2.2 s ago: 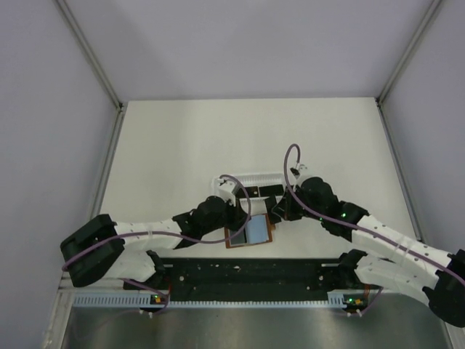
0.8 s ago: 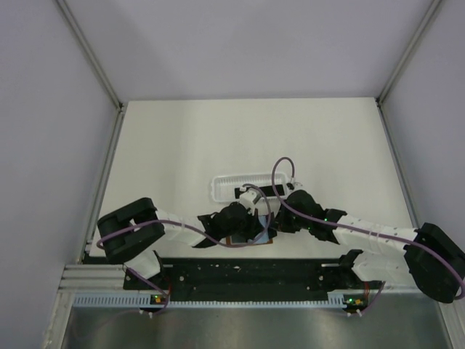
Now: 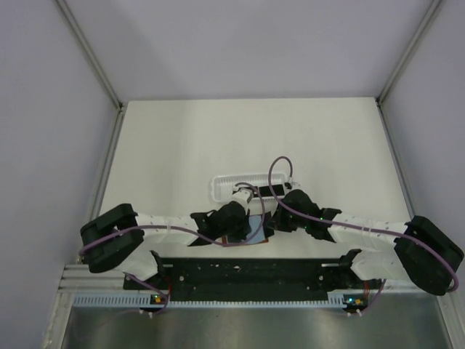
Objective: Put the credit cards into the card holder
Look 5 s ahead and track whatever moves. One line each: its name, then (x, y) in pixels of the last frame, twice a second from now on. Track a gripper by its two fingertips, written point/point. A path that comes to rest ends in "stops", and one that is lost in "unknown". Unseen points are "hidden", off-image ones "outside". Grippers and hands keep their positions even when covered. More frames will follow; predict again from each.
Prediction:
black credit card: (268, 225) (267, 223) (264, 225) (255, 236) (253, 235) (250, 233) (246, 231) (240, 225) (246, 225) (259, 225) (262, 224)
robot's left gripper: (249, 229)/(249, 229) (239, 232)/(239, 232) (239, 233)/(239, 233) (239, 233)/(239, 233) (239, 233)/(239, 233) (238, 233)/(238, 233) (236, 226)/(236, 226) (229, 221)/(229, 221) (232, 232)/(232, 232) (238, 231)/(238, 231) (231, 230)/(231, 230)
robot's right gripper: (269, 224)/(269, 224) (269, 223)/(269, 223) (260, 225)/(260, 225) (256, 236)/(256, 236) (256, 239)/(256, 239) (254, 233)/(254, 233) (247, 231)/(247, 231) (239, 225)/(239, 225) (247, 224)/(247, 224) (263, 223)/(263, 223) (270, 226)/(270, 226)

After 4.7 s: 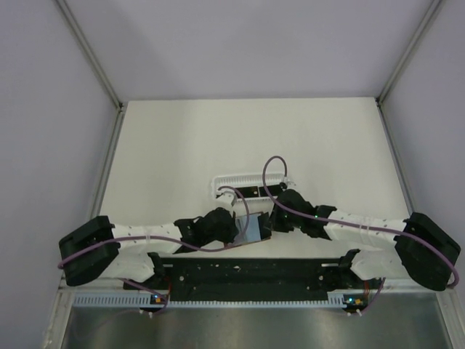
black credit card: (264, 225) (260, 222) (257, 221) (255, 224) (253, 226) stops
robot's left gripper: (237, 231)/(237, 231) (229, 229)/(229, 229) stops
robot's right gripper: (267, 225)/(267, 225) (270, 223)/(270, 223) (253, 222)/(253, 222) (256, 227)/(256, 227) (254, 226)/(254, 226) (253, 226)/(253, 226) (250, 226)/(250, 226) (248, 228)/(248, 228) (245, 228)/(248, 229) (248, 227)/(256, 226) (250, 227)/(259, 226)

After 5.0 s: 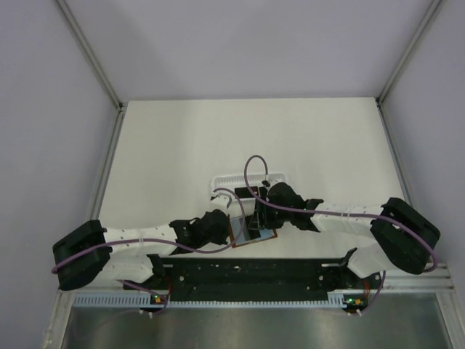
brown leather card holder: (253, 230) (253, 230) (253, 230) (253, 230) (253, 230) (253, 229) (254, 229) (247, 229) stops
black credit card: (251, 228) (246, 229) (242, 230) (241, 230) (241, 230) (241, 230) (241, 230) (241, 230) hidden hidden hidden
robot's left gripper: (228, 232)/(228, 232) (228, 232)/(228, 232) (228, 232)/(228, 232) (228, 232)/(228, 232) (228, 232)/(228, 232) (229, 232)/(229, 232) (229, 232)/(229, 232) (229, 232)/(229, 232) (223, 232)/(223, 232) (217, 225)/(217, 225) (217, 219)/(217, 219)
robot's right gripper: (250, 226)/(259, 226) (246, 227)/(253, 226) (242, 229)/(248, 228) (243, 229)/(249, 229) (258, 218)/(269, 215) (267, 220)/(282, 217) (279, 220)/(279, 220) (257, 211)/(257, 211) (235, 230)/(235, 230) (230, 240)/(235, 239) (230, 228)/(236, 227)

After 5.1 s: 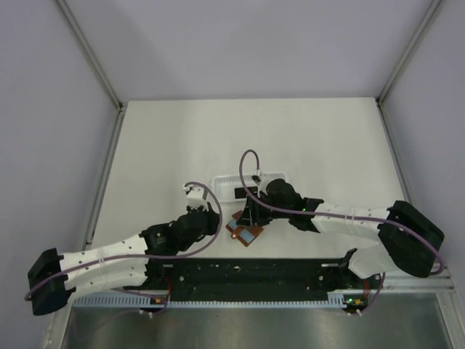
brown leather card holder: (245, 228) (243, 229) (243, 230) (242, 230) (240, 232) (238, 233) (238, 233) (239, 232) (253, 209) (282, 215) (287, 222)
robot's left gripper: (220, 216)/(220, 216) (239, 212)/(239, 212) (240, 225)/(240, 225) (238, 230)/(238, 230) (234, 231)/(234, 231) (231, 233)/(231, 233) (230, 235)/(230, 235) (231, 235)/(231, 235) (222, 225)/(222, 225) (221, 216)/(221, 216) (216, 215)/(216, 215)
robot's right gripper: (238, 223)/(243, 221) (246, 228)/(248, 227) (245, 228)/(246, 228) (244, 227)/(251, 225) (250, 223)/(260, 222) (244, 226)/(252, 225) (241, 229)/(248, 227) (242, 233)/(244, 233) (261, 208)/(261, 208) (298, 208)/(298, 208) (283, 220)/(286, 218)

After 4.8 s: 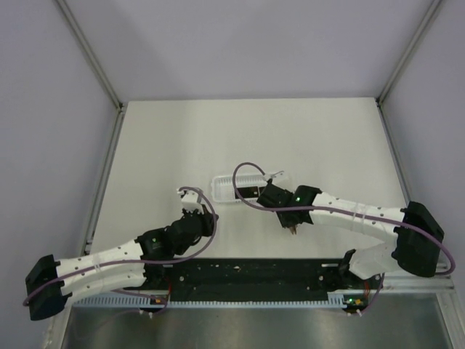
brown leather card holder: (291, 220) (279, 226) (270, 230) (270, 230) (270, 230) (267, 231) stops
robot's left gripper: (216, 215)/(216, 215) (216, 215)/(216, 215) (228, 215)/(228, 215) (252, 218)/(252, 218) (262, 219)/(262, 219) (267, 226)/(267, 226) (268, 228)/(268, 228) (262, 228)/(262, 228) stops
robot's right gripper: (290, 218)/(290, 218) (257, 231)/(267, 226) (273, 212)/(283, 210) (285, 220)/(293, 220) (285, 220)/(286, 220) (281, 219)/(281, 219) (273, 224)/(273, 224) (265, 226)/(272, 225) (264, 224)/(271, 224) (269, 223)/(274, 223) (272, 225)/(275, 225)

